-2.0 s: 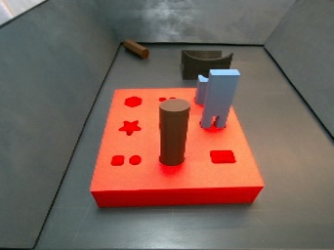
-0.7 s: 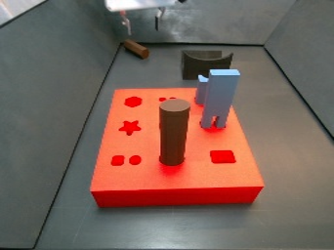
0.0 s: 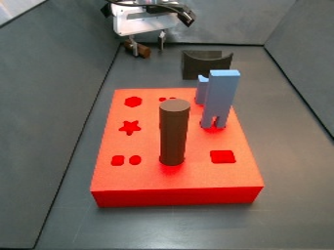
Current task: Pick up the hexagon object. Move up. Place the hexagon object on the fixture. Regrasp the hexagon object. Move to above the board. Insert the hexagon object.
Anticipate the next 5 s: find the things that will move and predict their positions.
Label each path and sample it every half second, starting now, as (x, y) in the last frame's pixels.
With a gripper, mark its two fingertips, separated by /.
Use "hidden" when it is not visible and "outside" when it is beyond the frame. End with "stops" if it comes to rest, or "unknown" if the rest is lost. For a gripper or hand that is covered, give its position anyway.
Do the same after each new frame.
brown hexagonal peg: (137, 49) (141, 45) (143, 42) (143, 40) (143, 29) (142, 12) (148, 1) hidden hidden hidden hidden
gripper: (159, 50)/(138, 55) (154, 51)/(144, 53) (157, 51)/(147, 54) (156, 51)/(146, 53) (156, 38)/(146, 40) (157, 23)/(146, 25) (156, 2)/(144, 3) outside outside outside outside

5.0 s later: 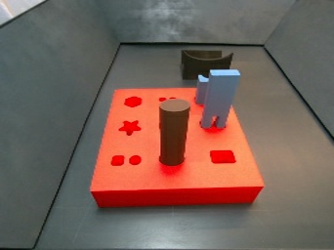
brown hexagonal peg: hidden hidden (207, 6) (206, 19) (206, 43) (206, 50) (206, 53) stops
gripper: outside (222, 7)/(205, 8) (222, 7)/(205, 7) (219, 22)/(203, 22) (217, 49)/(202, 48) (217, 53)/(202, 52) (228, 47)/(195, 45) (234, 18)/(199, 16) (241, 3)/outside (239, 3)/outside (237, 3)/outside

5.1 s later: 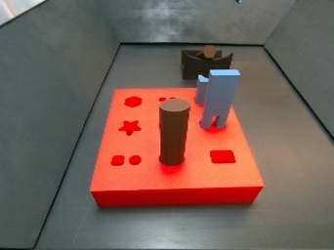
brown hexagonal peg: (206, 54) (206, 54) (206, 54) (206, 54) (206, 54) (206, 54) hidden hidden hidden (212, 38) (217, 15)
gripper: (237, 3)/outside outside outside outside outside (225, 18)/(191, 17) (221, 39)/(190, 40) (220, 55)/(190, 56) (214, 56)/(196, 56) (219, 38)/(205, 38) (228, 11)/(213, 11)

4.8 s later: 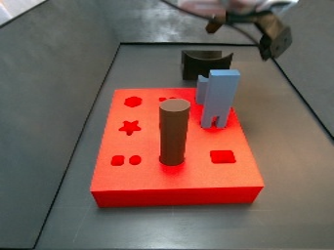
brown hexagonal peg: (217, 22) (218, 4) hidden hidden hidden hidden hidden hidden (119, 49) (121, 60) (123, 72)
gripper: (226, 21)/(210, 20) outside outside outside outside outside outside outside (132, 48)/(109, 44) (128, 63)/(107, 59) (135, 70)/(116, 66)

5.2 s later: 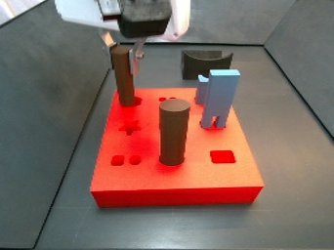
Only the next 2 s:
brown hexagonal peg: (124, 76) (128, 77) (130, 80) (130, 89) (129, 92)
gripper: (136, 73)/(118, 69) (142, 75)/(123, 71) (143, 76)/(125, 72) (142, 88)/(124, 84) (141, 91)/(123, 87)

